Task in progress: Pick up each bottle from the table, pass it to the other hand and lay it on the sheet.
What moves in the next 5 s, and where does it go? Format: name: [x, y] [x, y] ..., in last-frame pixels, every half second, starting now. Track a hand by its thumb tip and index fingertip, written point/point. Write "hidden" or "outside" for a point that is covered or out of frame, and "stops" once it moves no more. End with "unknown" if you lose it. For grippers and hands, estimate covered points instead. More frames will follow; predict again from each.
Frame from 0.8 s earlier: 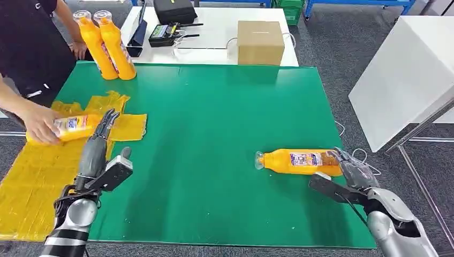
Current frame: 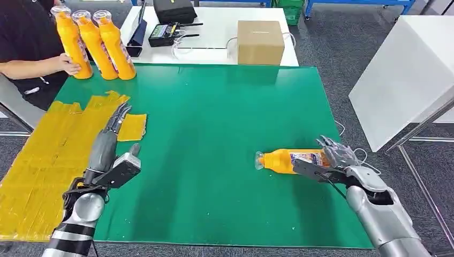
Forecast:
orange juice bottle: [302, 161] [295, 151] [288, 141] [268, 131] [228, 120] [188, 109] [175, 111] [149, 137] [142, 147] [140, 151] [124, 151]
left robot hand: [136, 146]/[131, 106] [128, 145]/[137, 110] [120, 143]/[143, 115] [126, 146]/[150, 118] [151, 155]/[161, 119] [176, 165]/[171, 119] [170, 158]/[162, 114] [164, 162]/[165, 114] [163, 165]/[164, 123] [164, 168]/[162, 134] [145, 164]/[145, 133]
right robot hand: [305, 166]/[317, 141] [300, 160]/[311, 135] [295, 153]/[305, 129] [279, 146]/[286, 120] [245, 139]/[249, 109] [211, 132]/[211, 97] [194, 136]/[195, 102] [177, 158]/[170, 122] [173, 168]/[165, 129] [174, 173]/[167, 133] [186, 181]/[181, 134]

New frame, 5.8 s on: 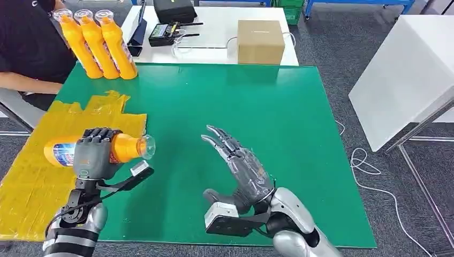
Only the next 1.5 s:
orange juice bottle: [98, 150] [104, 162] [99, 165] [101, 164]
left robot hand: [115, 158]/[116, 131] [121, 169]/[124, 142] [124, 170]/[120, 135] [131, 168]/[120, 136]
right robot hand: [206, 192]/[201, 136] [215, 189]/[210, 134] stops
human hand on the left: outside outside [58, 81]/[62, 92] [64, 124]/[57, 134]

